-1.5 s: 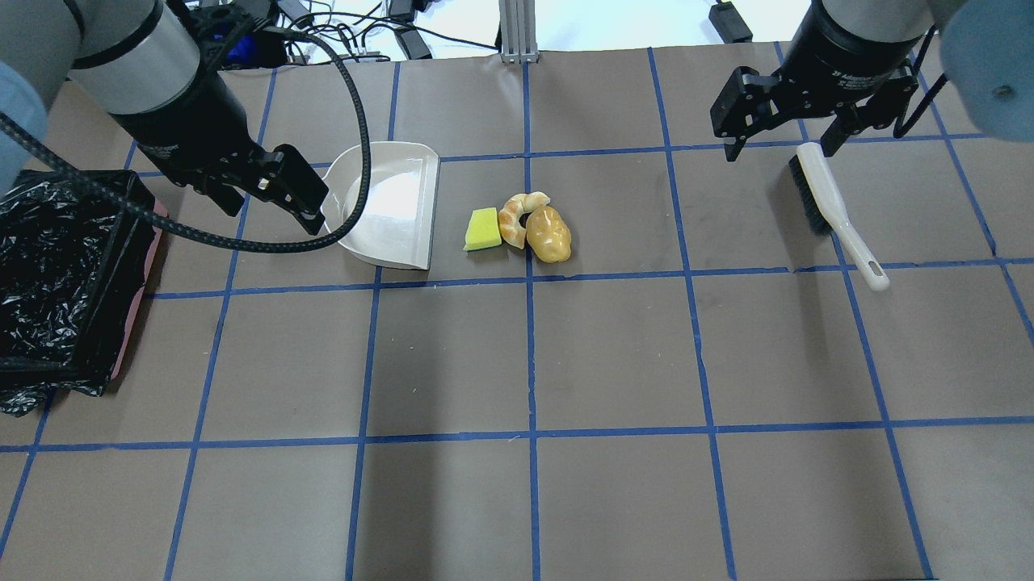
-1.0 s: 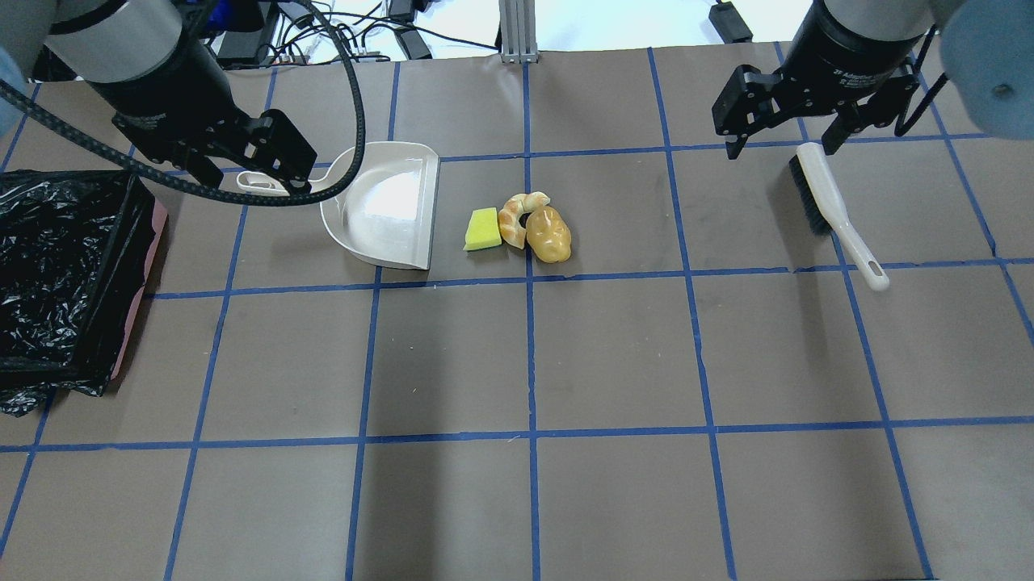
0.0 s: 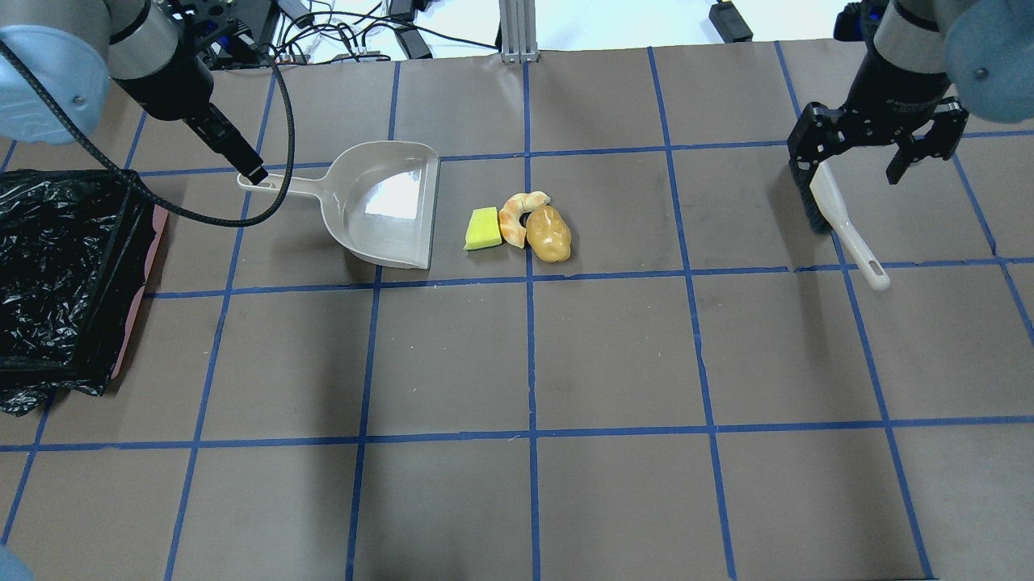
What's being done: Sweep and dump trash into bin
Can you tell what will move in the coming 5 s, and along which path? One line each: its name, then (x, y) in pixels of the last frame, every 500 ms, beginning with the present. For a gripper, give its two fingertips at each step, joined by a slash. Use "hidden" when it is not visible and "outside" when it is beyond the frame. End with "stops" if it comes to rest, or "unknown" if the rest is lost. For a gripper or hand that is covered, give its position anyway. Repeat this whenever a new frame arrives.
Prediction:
white hand brush with black bristles: (834, 210) (834, 210) (834, 210) (834, 210) (834, 209) (827, 204) (804, 194) (755, 201) (678, 229) (607, 244) (566, 247)
robot's left gripper: (222, 143)/(262, 180) (246, 128)/(266, 173) (284, 130)/(283, 179) (299, 131)/(296, 179) (301, 142)/(297, 189) (307, 171)/(301, 215) (310, 188)/(302, 231) (315, 194)/(309, 235) (320, 199)/(314, 229) (318, 213)/(317, 216) (326, 211)/(326, 215)
robot's right gripper: (807, 184)/(887, 183) (839, 224)/(906, 218) (827, 254)/(886, 244) (839, 278)/(898, 267) (852, 277)/(884, 271) (858, 268)/(876, 264) (828, 255)/(847, 253) (759, 267)/(780, 267) (671, 294)/(692, 297) (604, 316)/(623, 320) (560, 318)/(578, 322)

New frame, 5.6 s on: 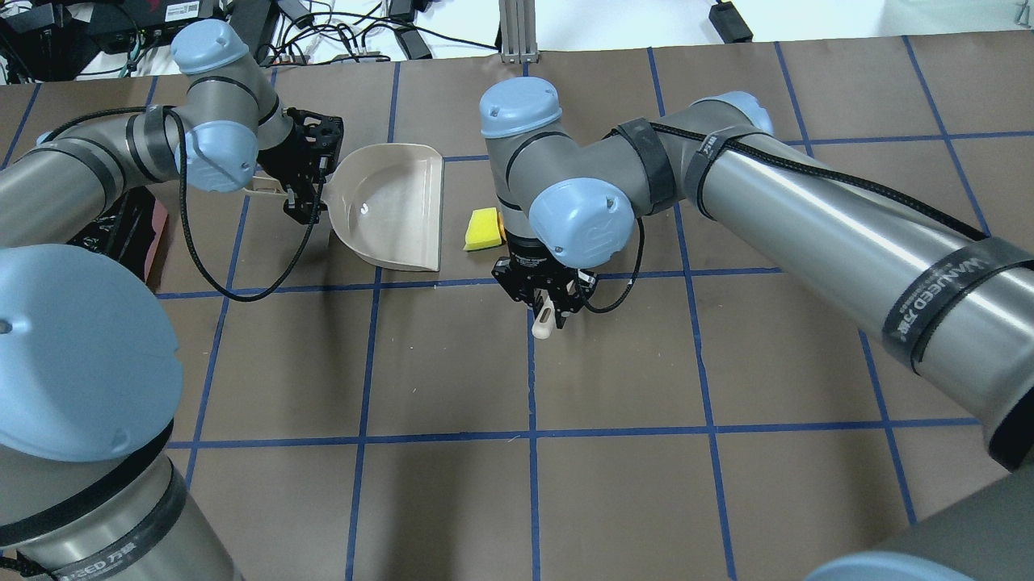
white hand brush with black bristles: (541, 249) (511, 251) (492, 238) (480, 228) (469, 230) (443, 226) (417, 221) (392, 226) (388, 229) (417, 224) (467, 200)
yellow sponge: (483, 229) (465, 222) (450, 216) (436, 217) (421, 218) (398, 216) (376, 215) stops
croissant: (514, 216) hidden hidden hidden hidden hidden hidden hidden hidden hidden (406, 176)
robot's right gripper: (537, 319)/(554, 323) (512, 324)/(529, 328) (492, 308)/(509, 312) (480, 299)/(497, 302) (463, 302)/(480, 304) (433, 293)/(450, 296) (405, 288)/(422, 292) (379, 296)/(397, 299) (386, 293)/(403, 297) (415, 299)/(433, 301) (454, 283)/(473, 285)

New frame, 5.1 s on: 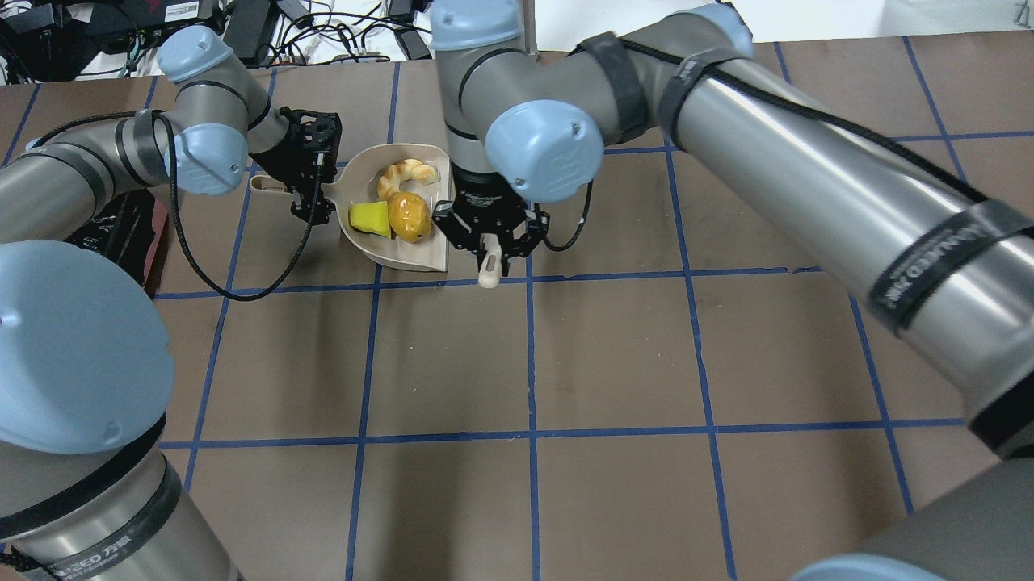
white dustpan: (375, 205) (359, 192) (340, 178) (260, 151) (161, 144) (77, 160) (33, 195) (3, 229) (3, 258) stops
white hand brush with black bristles: (481, 194) (628, 185) (771, 178) (826, 190) (836, 191) (837, 197) (843, 203) stops
yellow sponge: (370, 218) (355, 206) (337, 194) (258, 171) (162, 168) (89, 178) hidden hidden hidden hidden hidden
croissant: (406, 176) (390, 163) (371, 148) (291, 119) (194, 111) (103, 125) (42, 157) (2, 189) (2, 220) (2, 235) (2, 237)
golden-brown potato: (409, 216) (393, 203) (374, 189) (296, 162) (199, 154) (109, 173) (45, 215) (2, 244) hidden hidden hidden
robot's left gripper: (341, 211)/(340, 215) (338, 207)/(338, 211) (310, 194)/(310, 198) (231, 178)/(231, 182) (132, 177)/(132, 181) (25, 198)/(25, 202) outside outside outside outside outside
robot's right gripper: (484, 270)/(504, 273) (652, 255)/(673, 258) (771, 251)/(793, 252) (840, 262)/(861, 261) (849, 257)/(868, 256) (851, 263)/(870, 262) (859, 271)/(878, 270) stops

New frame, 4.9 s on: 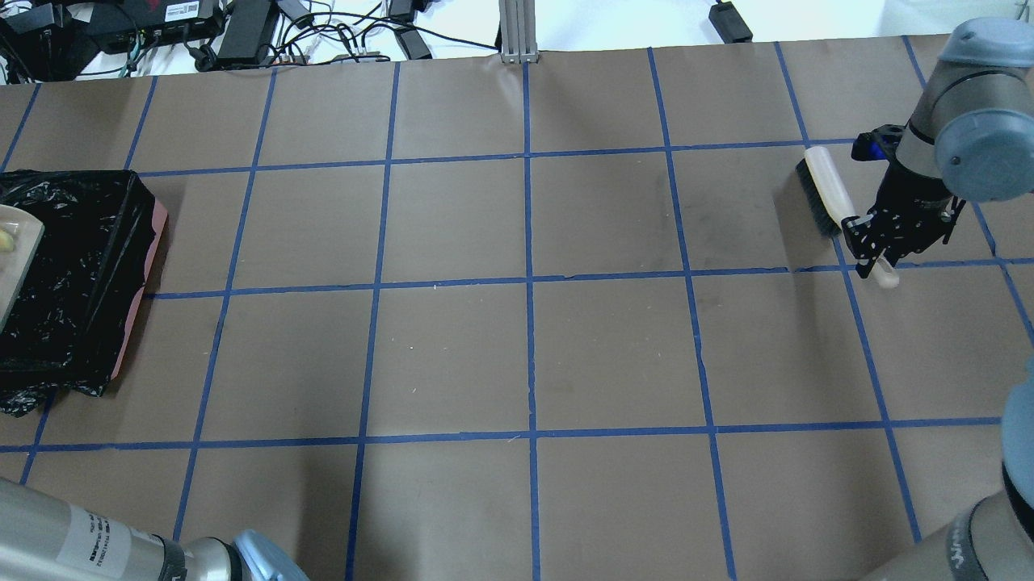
white dustpan: (3, 261) (3, 245) (3, 226) (5, 226) (12, 228) (61, 183) (211, 154) (333, 170) (342, 188) (347, 194) (353, 199)
yellow sponge: hidden hidden (11, 271) (30, 269) (52, 266) (50, 266) (50, 266) (50, 266) hidden hidden hidden
croissant: (2, 239) (2, 232) (79, 244) (102, 246) stops
golden-brown potato: hidden hidden (61, 307) (71, 313) (82, 320) (82, 320) (82, 320) hidden hidden hidden hidden
robot's left gripper: outside outside outside outside outside (14, 182)/(11, 188) (186, 156)/(185, 161) (299, 175)/(298, 179) (307, 191)/(306, 195) (312, 200)/(311, 204) (317, 201)/(316, 205)
robot's right gripper: (861, 275)/(879, 273) (860, 277)/(879, 275) (857, 279)/(877, 277) (856, 280)/(876, 278) (850, 278)/(883, 275) (848, 277)/(885, 274) (856, 255)/(900, 251) (879, 202)/(951, 194) (878, 184)/(960, 178) (740, 175)/(826, 178) (692, 181)/(779, 184)

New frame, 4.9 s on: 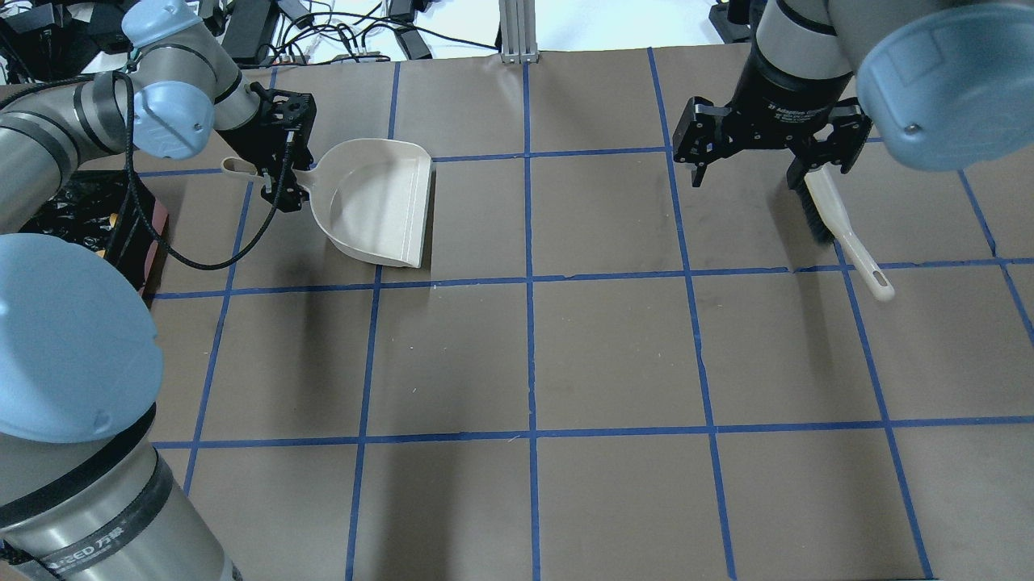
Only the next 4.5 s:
white dustpan: (352, 199) (357, 199) (361, 203) (369, 205) stops
robot's left gripper: (316, 202)/(315, 205) (321, 198)/(320, 202) (325, 205)/(324, 209) (336, 201)/(332, 215) (332, 178)/(322, 220) (302, 145)/(294, 191) (268, 122)/(276, 170) (219, 126)/(256, 163) (212, 138)/(277, 160) (261, 155)/(339, 158)
robot's right gripper: (697, 181)/(784, 184) (681, 181)/(768, 185) (680, 177)/(767, 182) (680, 176)/(767, 180) (681, 179)/(767, 183) (682, 184)/(768, 185) (676, 189)/(762, 187) stops

